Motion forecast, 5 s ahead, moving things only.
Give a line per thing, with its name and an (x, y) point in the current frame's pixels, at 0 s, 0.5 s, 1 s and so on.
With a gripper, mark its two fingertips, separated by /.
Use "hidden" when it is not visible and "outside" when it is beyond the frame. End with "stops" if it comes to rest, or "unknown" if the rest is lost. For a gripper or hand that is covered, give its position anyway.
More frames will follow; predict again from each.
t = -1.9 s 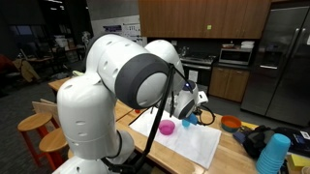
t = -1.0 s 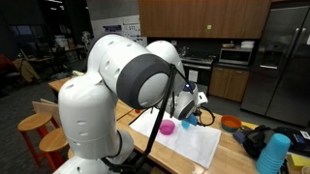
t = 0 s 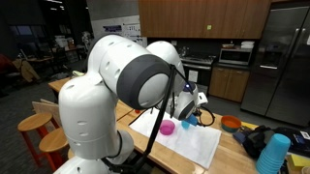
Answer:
gripper: (192, 116)/(192, 115) (193, 115)/(190, 114) (194, 116)/(189, 113) (196, 116)/(188, 112) (198, 109)/(185, 105) (183, 104)/(171, 102) (182, 107)/(170, 104) (182, 107)/(170, 104) (181, 106)/(169, 105) (172, 102)/(160, 102) (169, 101)/(158, 100)

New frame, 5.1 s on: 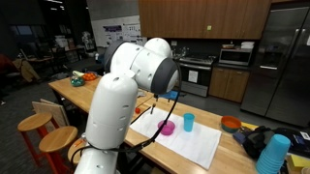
gripper: (169, 101)/(158, 100) (165, 103)/(155, 104) (164, 103)/(154, 104) (164, 103)/(154, 104) (165, 104)/(155, 105) (164, 109)/(154, 108) (162, 111)/(152, 109) (159, 107)/(150, 106) stops

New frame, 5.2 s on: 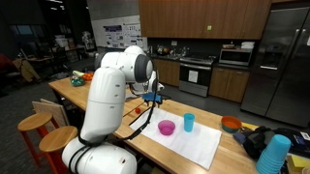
gripper: (159, 107)/(149, 106) (159, 108)/(149, 107) (158, 109)/(149, 108) (158, 109)/(148, 108) (158, 112)/(148, 111) (156, 112)/(150, 111) (154, 112)/(152, 112) (154, 112)/(152, 112) (154, 106)/(152, 106) (151, 107)/(149, 107) (150, 110)/(148, 109)

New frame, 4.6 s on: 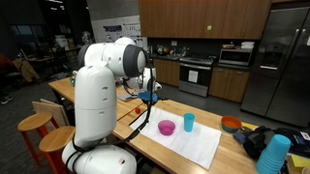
black fork: (149, 106) (148, 108) (148, 108) (148, 111) (149, 116) (149, 121) (150, 123) stops
gripper: (151, 108)/(149, 108) (150, 110)/(148, 109) (149, 110)/(148, 110) (148, 113)/(146, 112) (146, 120)/(144, 119) (147, 125)/(145, 124) (151, 127)/(149, 127) (152, 126)/(147, 125) (152, 126)/(146, 125) (151, 122)/(140, 120) (147, 120)/(136, 116)

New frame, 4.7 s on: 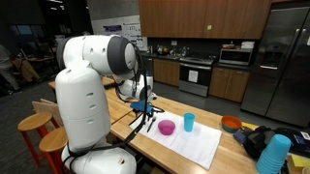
gripper: (150, 121)/(139, 118) (147, 120)/(136, 116) (146, 121)/(136, 117) (143, 119)/(136, 112) (146, 118)/(139, 112) (148, 113)/(141, 108) (148, 112)/(141, 107) (146, 112)/(139, 107) (144, 111)/(138, 106) (142, 111)/(136, 106) (141, 112)/(135, 106)

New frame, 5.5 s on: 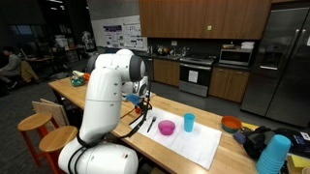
small red fruit: (138, 111) (138, 111) (138, 111) (138, 111) (139, 110) (139, 109) (140, 111) (141, 112) (151, 117) (157, 120) (160, 122)
gripper: (142, 113)/(136, 108) (142, 114)/(136, 109) (140, 113)/(136, 109) (140, 112)/(136, 109) (140, 112)/(137, 109) (142, 112)/(139, 109) (143, 113)/(139, 110) (143, 113)/(139, 110) (151, 117)/(147, 114) (160, 122)/(156, 120) (162, 122)/(158, 119)

